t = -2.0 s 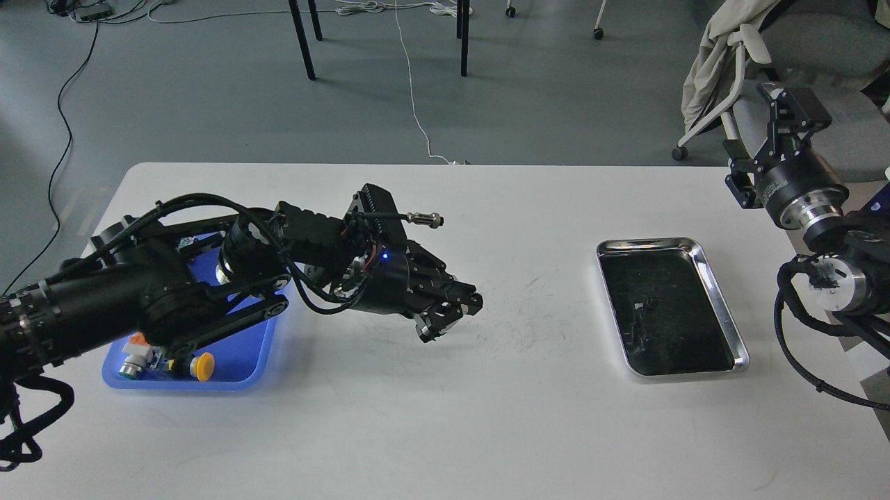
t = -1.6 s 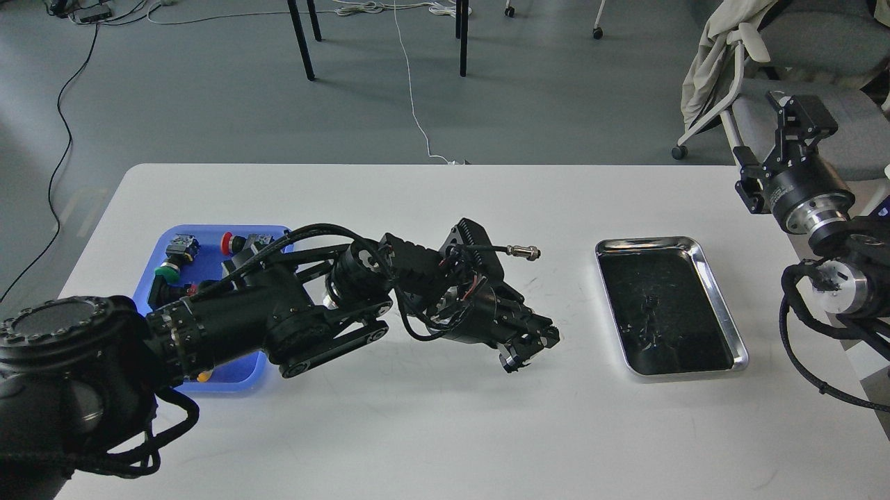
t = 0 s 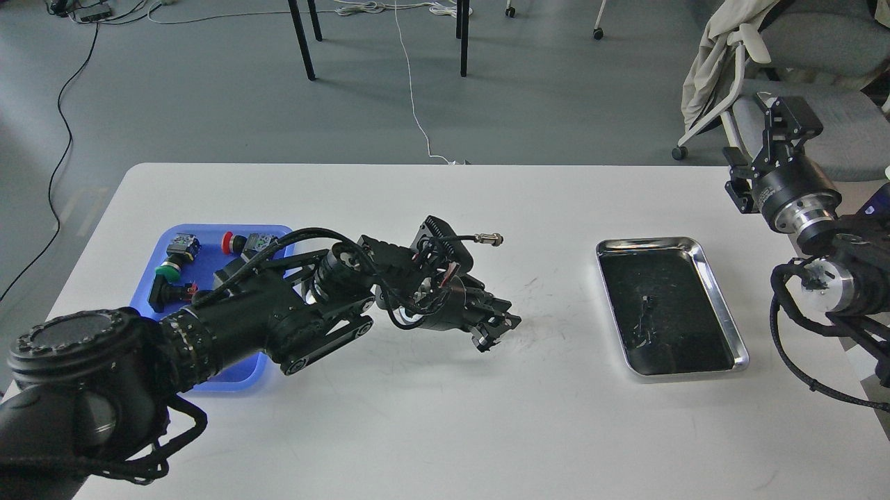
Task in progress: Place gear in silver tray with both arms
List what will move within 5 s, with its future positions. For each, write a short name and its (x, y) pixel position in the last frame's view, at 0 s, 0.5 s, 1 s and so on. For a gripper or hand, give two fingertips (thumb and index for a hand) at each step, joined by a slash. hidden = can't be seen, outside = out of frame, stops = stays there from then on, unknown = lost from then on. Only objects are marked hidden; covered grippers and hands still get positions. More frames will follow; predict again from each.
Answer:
left robot hand: (508, 306)/(517, 322) (519, 272)/(539, 300) (469, 188)/(499, 210) (349, 127)/(388, 123) (288, 139)/(315, 117) (240, 148)/(248, 109) (191, 157)/(182, 102) (180, 146)/(152, 88) (157, 132)/(111, 75) (154, 134)/(104, 78) (153, 132)/(102, 75)
right robot hand: (726, 149)/(758, 94) (723, 128)/(755, 68) (705, 92)/(737, 32) (658, 83)/(678, 20) (625, 126)/(622, 86) (603, 174)/(580, 165) (580, 221)/(539, 245) (571, 241)/(543, 283) (534, 264)/(517, 312) (521, 287)/(510, 331) (505, 293)/(496, 333)
robot's left gripper: (518, 324)/(507, 308) (541, 299)/(520, 274) (508, 219)/(475, 197) (385, 120)/(350, 126) (279, 104)/(258, 133) (217, 87)/(210, 130) (171, 102)/(185, 154) (149, 91)/(177, 145) (95, 74)/(145, 126) (97, 85)/(147, 136) (93, 82)/(144, 132)
robot's right gripper: (759, 94)/(729, 144) (758, 68)/(726, 120) (742, 33)/(708, 89) (676, 19)/(658, 78) (579, 88)/(598, 129) (551, 176)/(589, 188) (541, 248)/(578, 229) (555, 289)/(579, 251) (524, 314)/(537, 269) (518, 337)/(528, 294) (502, 337)/(510, 301)

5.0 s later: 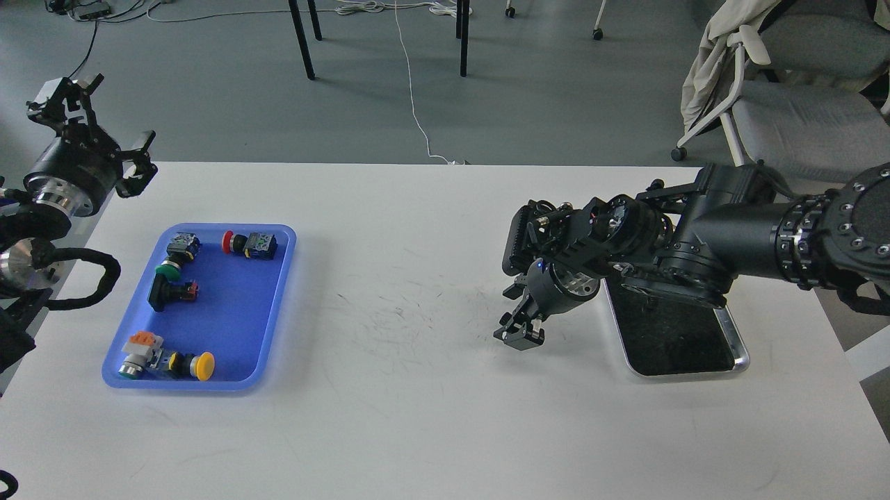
small black gear: (506, 319) (506, 319) (506, 319) (506, 319) (506, 319) (507, 318) (519, 300) (568, 252) (628, 243) (675, 288) (692, 322)
left robot hand: (153, 132)/(102, 75) (150, 132)/(99, 76) (150, 137)/(99, 82) (150, 137)/(98, 82) (147, 136)/(96, 81) (146, 136)/(94, 81) (145, 140)/(94, 86) (147, 150)/(97, 95) (149, 157)/(101, 101) stops
right robot hand: (505, 293)/(495, 333) (501, 302)/(494, 335) (502, 306)/(496, 332) (507, 308)/(501, 324) (495, 313)/(491, 333) (497, 315)/(494, 331) (514, 294)/(510, 309) (565, 244)/(558, 259) (624, 234)/(617, 250) (672, 280)/(664, 295) (689, 315)/(683, 330)
robot's left gripper: (93, 82)/(144, 132) (90, 82)/(141, 133) (91, 89)/(142, 138) (91, 89)/(142, 139) (87, 87)/(139, 137) (86, 87)/(138, 137) (85, 91)/(137, 141) (90, 102)/(140, 151) (92, 108)/(140, 157) stops
robot's right gripper: (502, 337)/(510, 301) (501, 337)/(507, 309) (504, 335)/(508, 313) (513, 333)/(517, 313) (499, 337)/(502, 319) (501, 332)/(502, 326) (518, 305)/(519, 304) (560, 249)/(561, 248) (618, 245)/(618, 245) (671, 291)/(671, 290) (683, 330)/(684, 329)

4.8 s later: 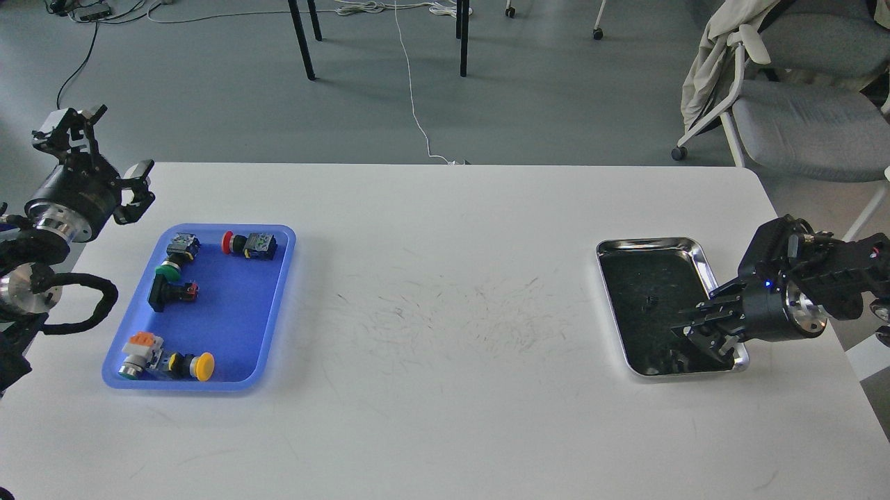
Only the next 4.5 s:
left robot hand: (152, 161)/(106, 106) (147, 164)/(102, 110) (146, 165)/(100, 111) (130, 165)/(79, 109) (119, 159)/(65, 102) (116, 147)/(61, 88) (113, 135)/(56, 74) (136, 128)/(83, 66) (144, 119)/(86, 57) (157, 112)/(96, 51)
right robot hand: (687, 314)/(680, 329) (692, 316)/(689, 332) (699, 307)/(681, 330) (674, 248)/(644, 270) (661, 199)/(634, 205) (670, 166)/(660, 142) (679, 134)/(686, 79) (626, 128)/(639, 67) (598, 128)/(626, 68) (580, 133)/(617, 75)
person's hand: outside outside (58, 110)/(49, 119) (134, 112)/(123, 119) (211, 122)/(198, 125) (337, 115)/(325, 117) (464, 108)/(452, 109) (600, 120)/(589, 115) (775, 140)/(764, 144) (866, 158)/(854, 164)
robot's left gripper: (97, 112)/(144, 161) (91, 116)/(139, 165) (91, 117)/(139, 165) (80, 118)/(128, 167) (55, 111)/(105, 162) (46, 106)/(97, 157) (44, 79)/(101, 134) (76, 73)/(129, 129) (81, 64)/(137, 119) (90, 58)/(149, 112)
robot's right gripper: (680, 327)/(680, 326) (689, 330)/(690, 329) (679, 334)/(692, 313) (650, 294)/(676, 266) (620, 184)/(652, 177) (665, 72)/(684, 103) (702, 63)/(692, 118) (625, 72)/(612, 128) (624, 63)/(596, 119) (616, 75)/(581, 128)

